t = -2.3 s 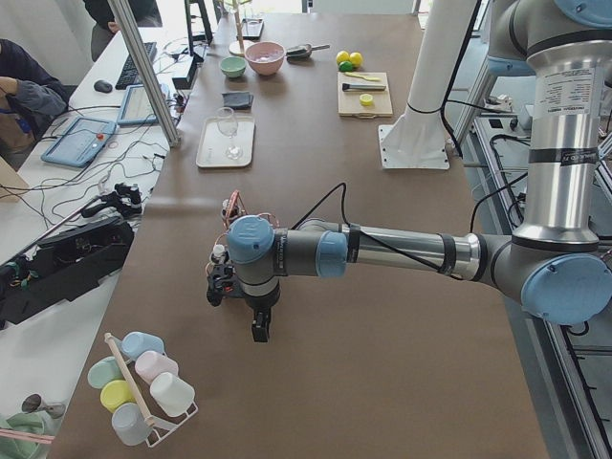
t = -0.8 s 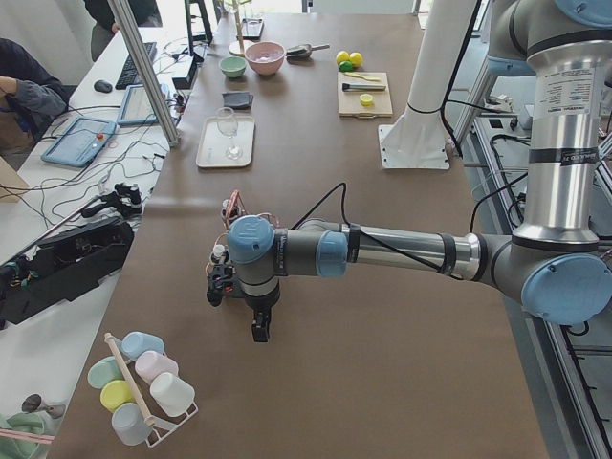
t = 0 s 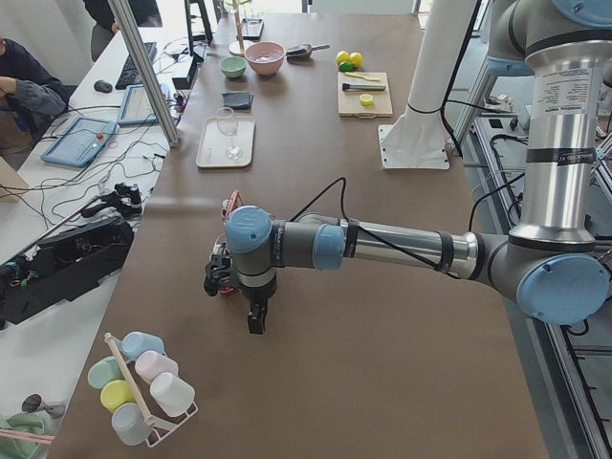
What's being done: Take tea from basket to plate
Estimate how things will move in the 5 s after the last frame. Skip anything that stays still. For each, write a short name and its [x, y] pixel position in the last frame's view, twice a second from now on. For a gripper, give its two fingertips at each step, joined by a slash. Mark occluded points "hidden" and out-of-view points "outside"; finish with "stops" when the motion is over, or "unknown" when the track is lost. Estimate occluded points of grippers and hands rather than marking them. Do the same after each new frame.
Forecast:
robot's left gripper: [261, 328]/[267, 294] [262, 281]/[272, 252] [271, 276]/[281, 248] [256, 270]/[282, 248] [236, 247]/[271, 242] [218, 225]/[254, 226] [215, 215]/[249, 216] [219, 210]/[250, 211] [229, 212]/[244, 212] [230, 212]/[239, 212] [221, 203]/[230, 204]

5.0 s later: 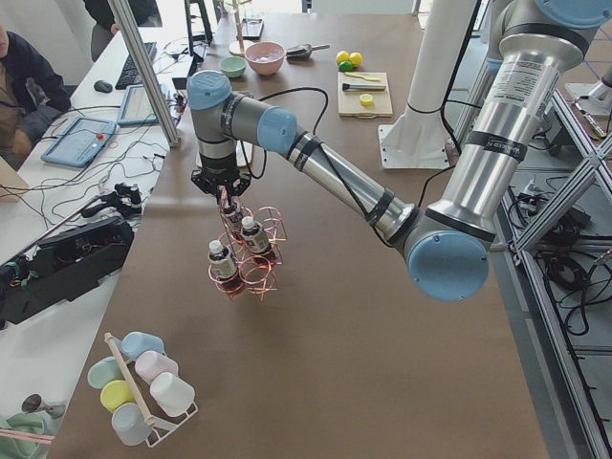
copper wire basket: [247, 251] [241, 235] [245, 217] [250, 198] [263, 178] [276, 158] [289, 139] [300, 126] [307, 121] [310, 124] [314, 128]
white-capped tea bottle: [234, 219] [230, 207] [234, 190] [240, 172] [251, 154] [262, 135] [272, 117] [281, 106] [289, 101] [295, 104] [301, 106]
white-capped tea bottle: [225, 267] [218, 253] [223, 234] [230, 214] [245, 193] [260, 172] [275, 152] [287, 138] [295, 132] [299, 134] [302, 135]
white-capped tea bottle: [257, 241] [252, 228] [257, 210] [263, 192] [274, 172] [285, 151] [296, 132] [306, 117] [313, 111] [318, 114] [323, 116]
robot's left gripper: [221, 204]/[230, 204] [219, 188]/[227, 189] [216, 169]/[225, 170] [233, 151]/[241, 152] [249, 131]/[256, 132] [267, 113]/[273, 113] [281, 92]/[287, 92] [289, 78]/[295, 77] [293, 74]/[298, 73] [295, 78]/[301, 78] [298, 82]/[304, 82]
robot's right gripper: [309, 11]/[310, 3] [307, 10]/[307, 2] [300, 8]/[297, 1] [295, 13]/[288, 6] [290, 22]/[282, 16] [289, 27]/[280, 22] [290, 29]/[281, 24] [288, 31]/[279, 25] [284, 38]/[274, 33] [279, 44]/[268, 39] [281, 56]/[268, 50]

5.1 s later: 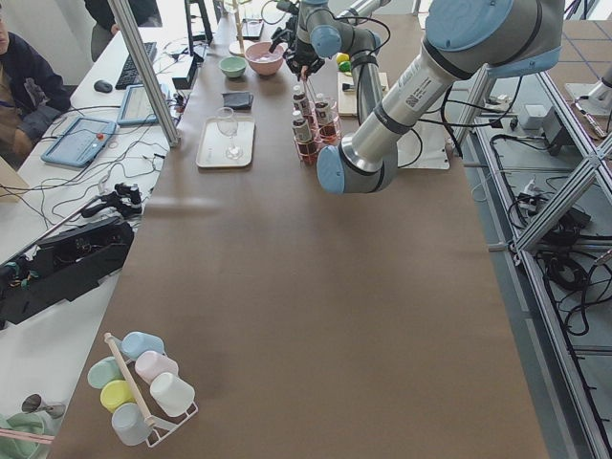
robot's right gripper: [282, 57]/[269, 51] [296, 72]/[282, 68] [306, 74]/[292, 70] [309, 81]/[294, 76] [305, 84]/[294, 80] [298, 87]/[289, 83] [297, 89]/[288, 84] stops

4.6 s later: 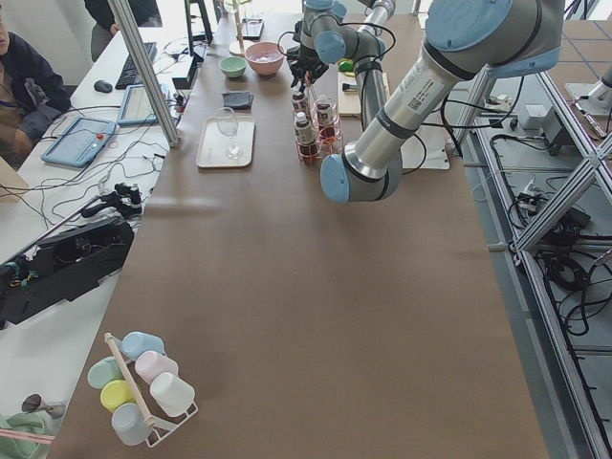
copper wire basket: [318, 130] [318, 130] [317, 130] [317, 130] [317, 130] [317, 130] [317, 129] [316, 129] [302, 127] [293, 125] [276, 147]
white-capped tea bottle: [300, 106] [300, 106] [300, 105] [298, 104] [297, 101] [292, 92] [286, 84] [280, 75] [264, 56] [242, 45] [226, 61]
white-capped tea bottle: [305, 137] [305, 137] [305, 137] [306, 137] [306, 138] [306, 138] [305, 138] [303, 139] [291, 138] [282, 138] [262, 162]
white-capped tea bottle: [325, 118] [325, 118] [325, 117] [324, 117] [323, 117] [323, 117] [324, 118] [324, 119] [311, 119] [302, 118] [286, 139]
robot's left gripper: [302, 87]/[308, 87] [302, 87]/[308, 87] [302, 87]/[308, 87] [302, 87]/[308, 87] [303, 87]/[309, 87] [303, 86]/[309, 86] [303, 86]/[309, 86] [300, 85]/[306, 85] [299, 84]/[305, 83] [286, 79]/[292, 79] [259, 91]/[266, 91]
robot's right gripper: [299, 91]/[291, 88] [298, 92]/[290, 88] [296, 93]/[288, 89] [293, 93]/[288, 91] [289, 86]/[284, 84] [286, 78]/[282, 76] [281, 72]/[277, 69] [269, 51]/[265, 49] [253, 22]/[249, 21] [228, 16]/[224, 14] [205, 36]/[202, 33]

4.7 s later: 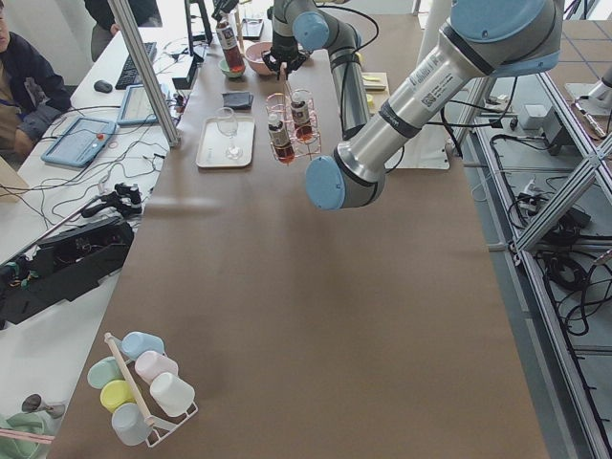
copper wire basket: [293, 124] [266, 161] [247, 196] [241, 228] [235, 259] [229, 273] [223, 286] stops
white-capped tea bottle: [229, 47] [223, 70] [219, 87] [220, 94] [221, 101] [222, 104] [224, 108] [226, 110] stops
white-capped tea bottle: [280, 139] [250, 177] [229, 213] [221, 247] [213, 281] [205, 293] [197, 304] [194, 308] [195, 308] [198, 308] [200, 308]
white-capped tea bottle: [301, 117] [276, 153] [258, 187] [251, 218] [245, 250] [239, 264] [233, 279] stops
robot's left gripper: [277, 81]/[284, 81] [248, 104]/[255, 104] [233, 148]/[242, 147] [221, 180]/[230, 179] [207, 216]/[216, 215] [195, 241]/[203, 242] [197, 256]/[205, 257] [200, 259]/[209, 260] [199, 250]/[208, 251] [200, 250]/[209, 251] [198, 251]/[213, 252]
robot's right gripper: [214, 18]/[211, 16] [207, 50]/[204, 47] [210, 73]/[208, 70] [209, 78]/[207, 75] [208, 79]/[206, 76] [211, 86]/[209, 82] [213, 89]/[211, 85] [214, 91]/[212, 88] [216, 93]/[213, 86] [218, 91]/[213, 81] [225, 71]/[220, 60]

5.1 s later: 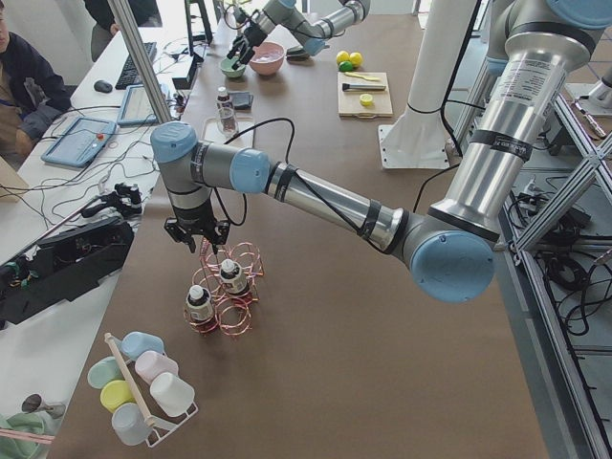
robot's left gripper: [196, 251]/[215, 252] [183, 251]/[220, 252] [178, 266]/[218, 256] [203, 304]/[229, 272] [225, 335]/[240, 297] [223, 348]/[234, 310] [226, 341]/[234, 304] [237, 341]/[241, 304] [240, 341]/[242, 305] stops
robot's right gripper: [231, 67]/[227, 56] [258, 52]/[254, 40] [267, 35]/[269, 24] [287, 8]/outside outside [306, 8]/[306, 1] stops

